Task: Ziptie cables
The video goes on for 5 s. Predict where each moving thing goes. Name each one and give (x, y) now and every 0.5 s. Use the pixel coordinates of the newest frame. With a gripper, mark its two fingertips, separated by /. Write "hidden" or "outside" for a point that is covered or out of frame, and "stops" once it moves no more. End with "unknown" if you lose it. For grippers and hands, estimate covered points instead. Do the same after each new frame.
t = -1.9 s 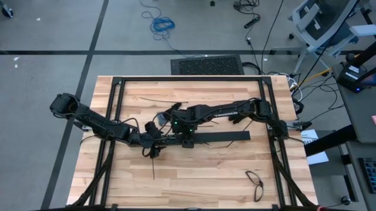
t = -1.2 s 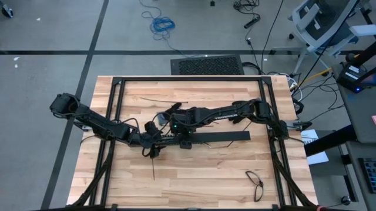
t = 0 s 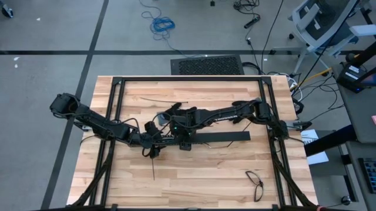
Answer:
black zip tie: (153, 155) (153, 155) (153, 155) (149, 146) (148, 146) stops
robot's left gripper: (163, 133)/(166, 146) (163, 132)/(166, 146) (163, 132)/(166, 146) (163, 132)/(165, 145) (163, 132)/(166, 145) (170, 130)/(174, 143) (171, 132)/(174, 143) (168, 133)/(170, 144) (169, 131)/(171, 143) stops

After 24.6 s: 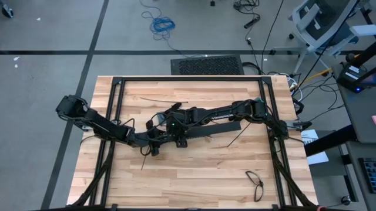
robot's left gripper: (166, 133)/(168, 141) (166, 133)/(167, 142) (165, 132)/(167, 141) (166, 133)/(167, 141) (166, 133)/(167, 145) (167, 129)/(169, 143) (160, 133)/(161, 146) (164, 133)/(165, 147) (164, 133)/(165, 146) (164, 128)/(166, 141) (163, 127)/(165, 141)

